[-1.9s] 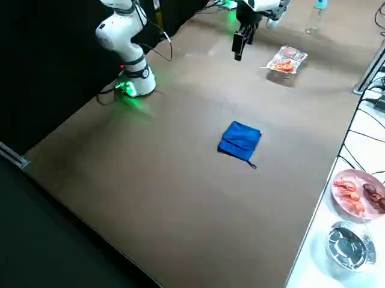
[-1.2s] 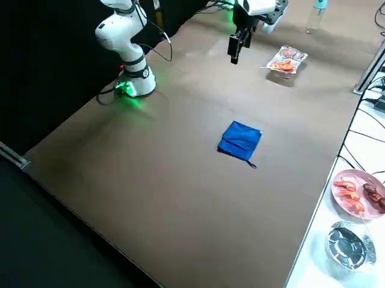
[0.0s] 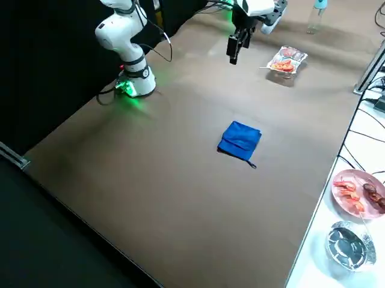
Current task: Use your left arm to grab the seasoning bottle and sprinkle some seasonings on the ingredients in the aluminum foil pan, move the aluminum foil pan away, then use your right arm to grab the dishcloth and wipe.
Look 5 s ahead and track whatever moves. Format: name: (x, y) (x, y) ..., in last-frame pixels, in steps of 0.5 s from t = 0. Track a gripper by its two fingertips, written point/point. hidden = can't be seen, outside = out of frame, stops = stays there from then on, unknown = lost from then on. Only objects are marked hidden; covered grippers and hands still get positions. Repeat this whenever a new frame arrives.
clear seasoning bottle with blue cap: (316, 16) (316, 16) (316, 16) (316, 16) (316, 16) (316, 16) (317, 13) (319, 10) (320, 6) (318, 7) (316, 9)
robot's left gripper: outside (329, 7)/(315, 3) (326, 11)/(313, 6) (325, 12)/(312, 7) (324, 12)/(313, 8) (322, 12)/(314, 9) (320, 12)/(316, 11) (321, 10)/(318, 9) (326, 0)/outside outside (320, 1)/outside

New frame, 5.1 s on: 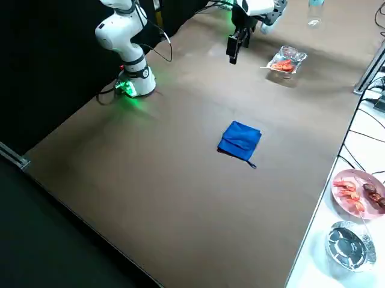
clear seasoning bottle with blue cap: (315, 10) (311, 18) (310, 19) (309, 20) (309, 20) (309, 18) hidden hidden hidden (328, 2) (327, 7)
robot's left gripper: (320, 1)/(316, 1) (316, 10)/(313, 9) (313, 10)/(309, 10) (313, 11)/(309, 10) (314, 10)/(310, 9) (314, 7)/(310, 7) outside outside outside outside (333, 4)/(330, 3)

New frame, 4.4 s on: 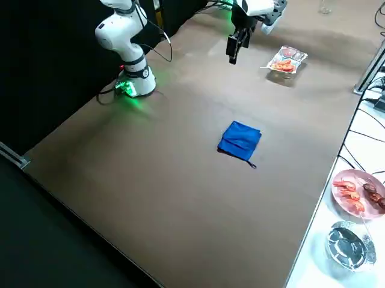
clear seasoning bottle with blue cap: (328, 1) (327, 6) (326, 11) (325, 15) stops
robot's left gripper: outside (333, 3)/(330, 2) (330, 9)/(327, 8) (328, 12)/(325, 11) (336, 10)/(325, 6) outside (329, 3)/outside (313, 19)/(313, 12) (301, 26)/(306, 19) (294, 40)/(299, 34) (289, 52)/(294, 45)

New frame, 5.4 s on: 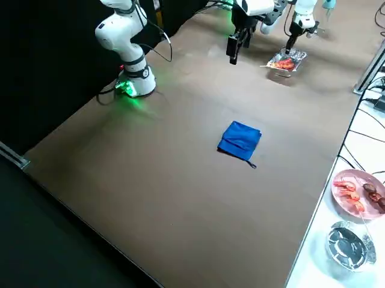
rectangular foil pan with food: (286, 61) (287, 60) (285, 59) (267, 56) (249, 54) (239, 52) (238, 53) stops
robot's left gripper: (288, 52)/(291, 48) (289, 51)/(289, 51) (290, 47)/(290, 47) (280, 36)/(280, 36) (252, 32)/(252, 32) (244, 38)/(244, 38) (242, 41)/(244, 36) (266, 34)/(268, 28) (293, 15)/(296, 8) outside outside
robot's right gripper: (234, 62)/(245, 47) (234, 62)/(245, 47) (234, 62)/(246, 47) (238, 72)/(249, 58) (235, 90)/(248, 74) (236, 94)/(247, 77) (239, 117)/(249, 101) (243, 134)/(249, 121) (243, 136)/(247, 127) (244, 140)/(246, 133) (245, 137)/(245, 136)

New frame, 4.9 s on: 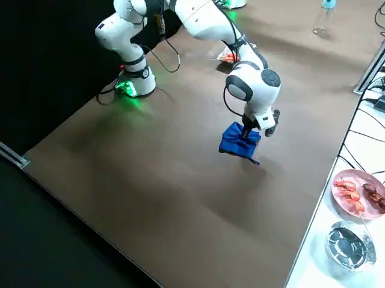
blue dishcloth: (239, 142) (245, 130) (250, 117) (256, 105) (263, 89) (270, 74) (272, 77) (274, 82) (276, 88) (274, 75) (273, 79)
robot's right gripper: (245, 137)/(245, 136) (245, 137)/(245, 136) (243, 133)/(244, 132) (260, 99)/(261, 98) (272, 70)/(273, 69) (275, 67)/(276, 66) (280, 63)/(281, 62) (282, 77)/(283, 76) (281, 84)/(282, 83) (279, 71)/(280, 70) (282, 78)/(283, 78)

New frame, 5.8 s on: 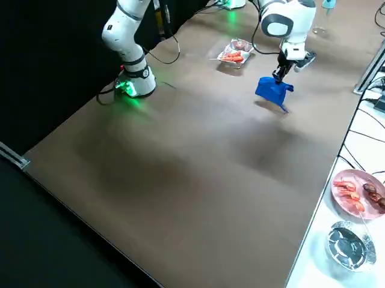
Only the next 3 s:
blue dishcloth: (273, 91) (257, 116) (244, 138) (245, 136) stops
robot's right gripper: (279, 82)/(280, 81) (268, 94)/(269, 93) (249, 132)/(249, 130) (250, 128)/(251, 126) (252, 130)/(257, 120) (262, 103)/(269, 86) (257, 79)/(265, 62)

